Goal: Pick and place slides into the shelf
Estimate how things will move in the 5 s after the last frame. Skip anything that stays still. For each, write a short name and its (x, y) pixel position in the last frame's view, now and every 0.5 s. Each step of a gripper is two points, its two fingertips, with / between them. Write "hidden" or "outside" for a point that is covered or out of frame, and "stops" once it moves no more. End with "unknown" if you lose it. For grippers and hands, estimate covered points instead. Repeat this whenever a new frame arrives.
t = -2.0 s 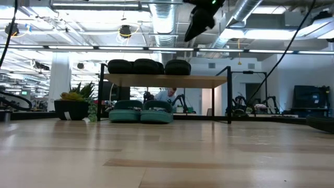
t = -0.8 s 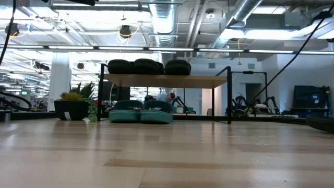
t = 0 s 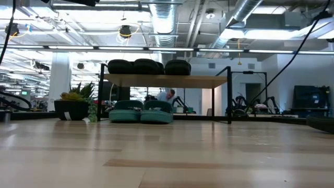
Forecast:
black slide sandal: (329, 123) (329, 123) (329, 123) (329, 123) (329, 123) (330, 123) (330, 123) (326, 117) (318, 108) (312, 107) (309, 113)
robot's right gripper: outside outside outside outside outside outside outside outside (323, 74)/(323, 74) (313, 102)/(313, 102) (312, 100)/(309, 98)

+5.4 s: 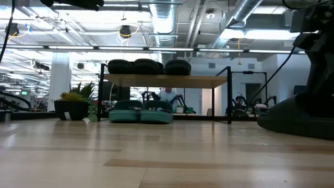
black slide sandal: (306, 118) (306, 118) (306, 118) (306, 118) (305, 116) (304, 106) (301, 84) (298, 61) (275, 49) (246, 39) (220, 33)
robot's right gripper: (315, 100)/(310, 97) (320, 102)/(307, 95) (318, 104)/(307, 98) (313, 103)/(303, 97) (308, 100)/(307, 99) (302, 96)/(302, 96) (300, 82)/(300, 82) (295, 54)/(295, 54) (265, 23)/(265, 23) (236, 16)/(236, 16) (215, 28)/(215, 28)

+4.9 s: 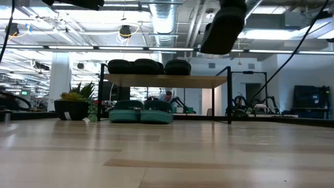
black slide sandal: (223, 31) (210, 38) (207, 48) (205, 57) (205, 61) (206, 64) (206, 67) stops
robot's right gripper: (218, 27)/(218, 27) (207, 33)/(207, 32) (203, 42)/(203, 42) (204, 52)/(204, 52) (202, 57)/(202, 57) (202, 65)/(202, 65) (203, 66)/(203, 66) (202, 67)/(202, 67) (199, 66)/(199, 66) (201, 68)/(201, 67) (202, 68)/(201, 67)

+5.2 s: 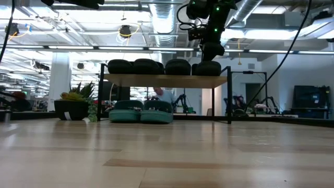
robot's left gripper: (99, 8)/(105, 4) (99, 8)/(105, 4) (99, 8)/(105, 4) (99, 8)/(105, 4) (100, 8)/(105, 4) (100, 7)/(105, 4) (100, 7)/(105, 3) outside outside outside outside
robot's right gripper: (202, 68)/(201, 67) (202, 67)/(201, 66) (202, 68)/(202, 67) (204, 66)/(203, 64) (205, 64)/(204, 61) (210, 39)/(210, 38) (219, 2)/(220, 5) outside outside outside outside

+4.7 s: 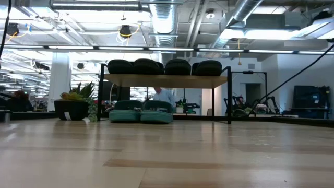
robot's left gripper: outside outside outside (114, 6)/outside (97, 15)/(98, 9) (77, 8)/(78, 2) (86, 9)/(84, 1) (84, 15)/(84, 8) (84, 19)/(84, 13) (85, 24)/(85, 18) (85, 26)/(86, 19)
robot's right gripper: outside outside outside outside outside outside outside outside outside outside outside/(269, 7)

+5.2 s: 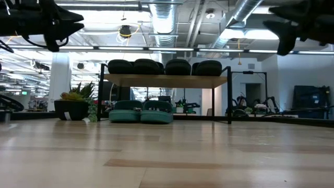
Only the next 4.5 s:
robot's left gripper: (85, 27)/(86, 20) (87, 33)/(88, 27) (88, 34)/(89, 29) (89, 36)/(87, 32) (86, 43)/(80, 40) (86, 46)/(81, 44) stops
robot's right gripper: (270, 8)/(263, 19) (263, 34)/(257, 44) (270, 37)/(262, 47) (269, 40)/(261, 49) (266, 42)/(260, 52) (265, 54)/(259, 63) (304, 30)/(284, 39) (308, 23)/(288, 28) (306, 26)/(287, 29) (295, 21)/(280, 24)

